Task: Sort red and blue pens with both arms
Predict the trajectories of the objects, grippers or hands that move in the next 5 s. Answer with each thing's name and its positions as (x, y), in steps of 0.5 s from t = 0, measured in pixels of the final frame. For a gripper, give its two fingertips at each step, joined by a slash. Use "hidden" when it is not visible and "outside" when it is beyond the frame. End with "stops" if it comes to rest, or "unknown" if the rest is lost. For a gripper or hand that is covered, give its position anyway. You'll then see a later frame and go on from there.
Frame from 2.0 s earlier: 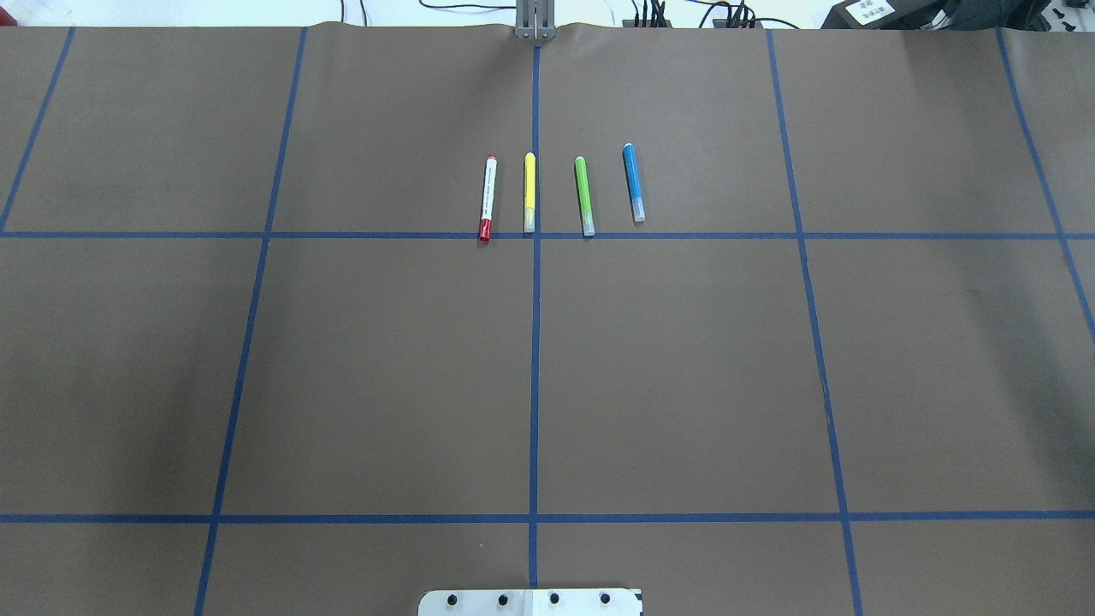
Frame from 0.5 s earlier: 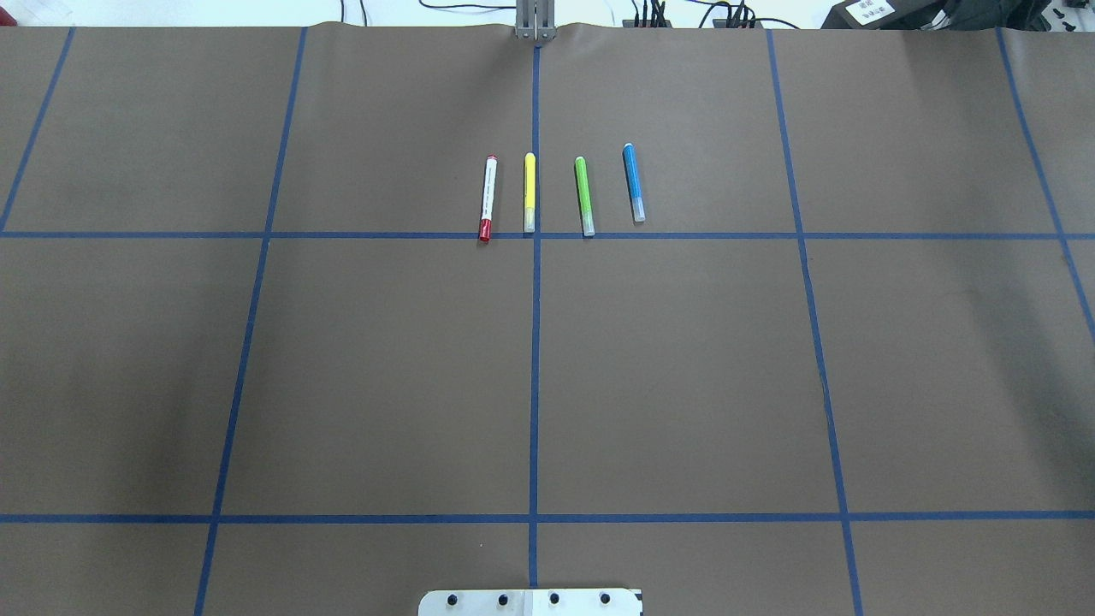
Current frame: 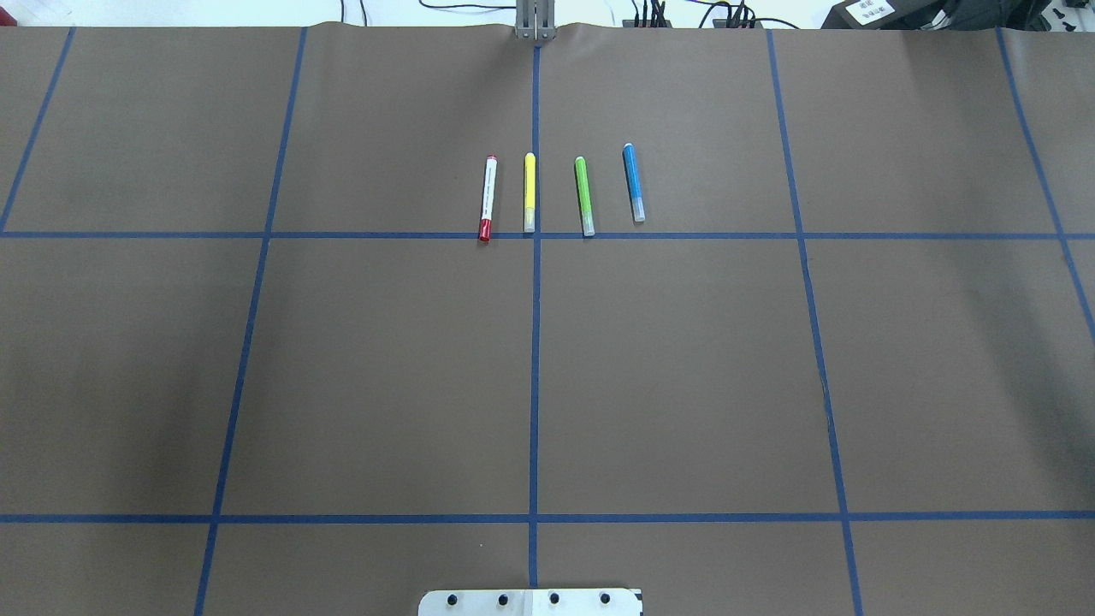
robot's left gripper: outside outside outside outside/(23, 162) (121, 135)/(182, 151) (279, 135)/(342, 142) (406, 168)/(469, 173) (437, 188)/(496, 195) (455, 211)/(504, 217) (462, 213)/(505, 217) (467, 214)/(503, 217)
robot's right gripper: outside outside outside outside (1023, 169)/(1090, 169) (932, 175)/(997, 174) (852, 183)/(917, 182) (818, 179)/(884, 182) (806, 180)/(872, 182) stops

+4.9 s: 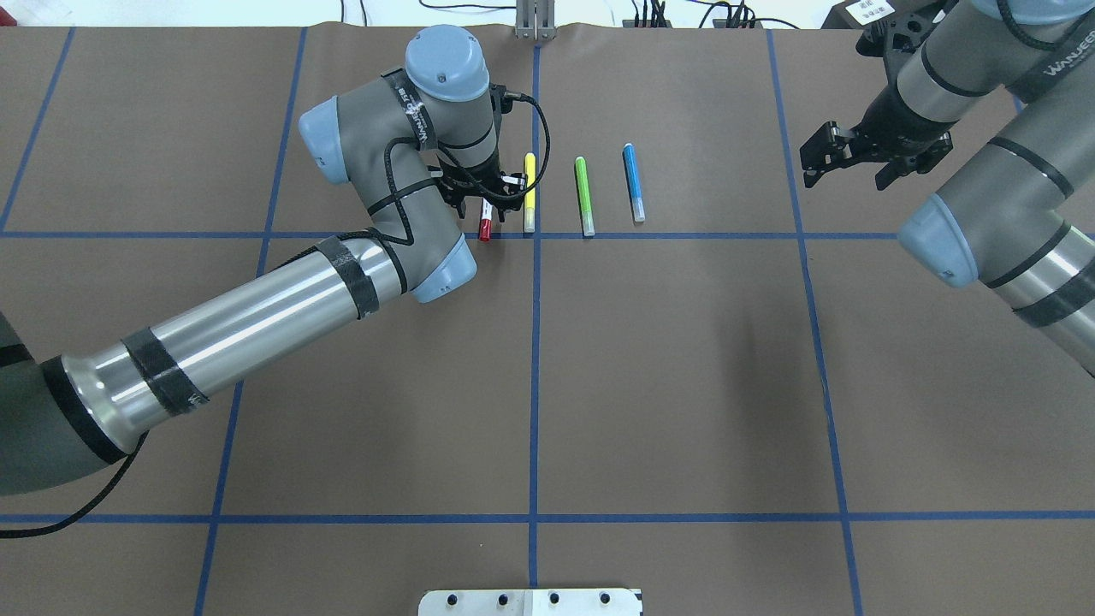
white pen with red cap: (488, 198) (488, 198) (488, 198) (489, 198) (482, 191) (444, 148) (406, 106) (389, 91) (381, 87) (373, 83) (370, 84)
robot's left gripper: (465, 214)/(503, 217) (474, 217)/(499, 219) (474, 219)/(496, 221) (475, 220)/(495, 222) (487, 222)/(497, 223) (459, 171)/(469, 172) (409, 128)/(419, 128) (377, 110)/(388, 110) stops
robot's right gripper: (809, 183)/(875, 184) (810, 184)/(876, 186) (811, 184)/(877, 186) (811, 185)/(877, 187) (811, 184)/(877, 186) (793, 174)/(859, 175) (721, 162)/(785, 163) (662, 164)/(722, 162) (625, 192)/(682, 191) (623, 202)/(677, 201) (620, 201)/(671, 199)

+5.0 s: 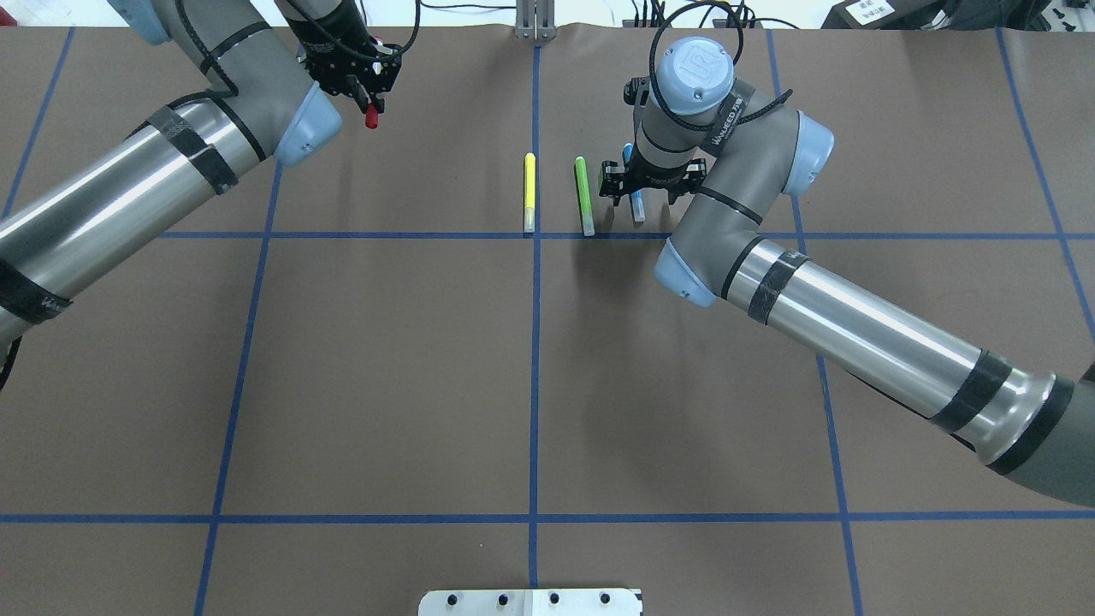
white pen with red cap: (370, 84) (359, 89) (355, 88) (352, 88) (349, 87) (282, 72) (144, 68) (65, 106) hidden hidden hidden
blue pen: (633, 183) (633, 183) (636, 175) (640, 167) (643, 158) (715, 150) (840, 161) (988, 208) (1090, 246) hidden hidden
robot's left gripper: (370, 112)/(381, 111) (358, 117)/(369, 116) (356, 118)/(367, 117) (357, 117)/(367, 117) (352, 115)/(362, 115) (279, 97)/(290, 97) (139, 100)/(152, 101) outside outside outside outside
robot's right gripper: (620, 201)/(670, 199) (618, 199)/(666, 198) (624, 201)/(661, 200) (636, 203)/(648, 202) (638, 185)/(649, 184) (710, 172)/(722, 170) (841, 186)/(853, 181) (1004, 227)/(1016, 220) outside outside outside

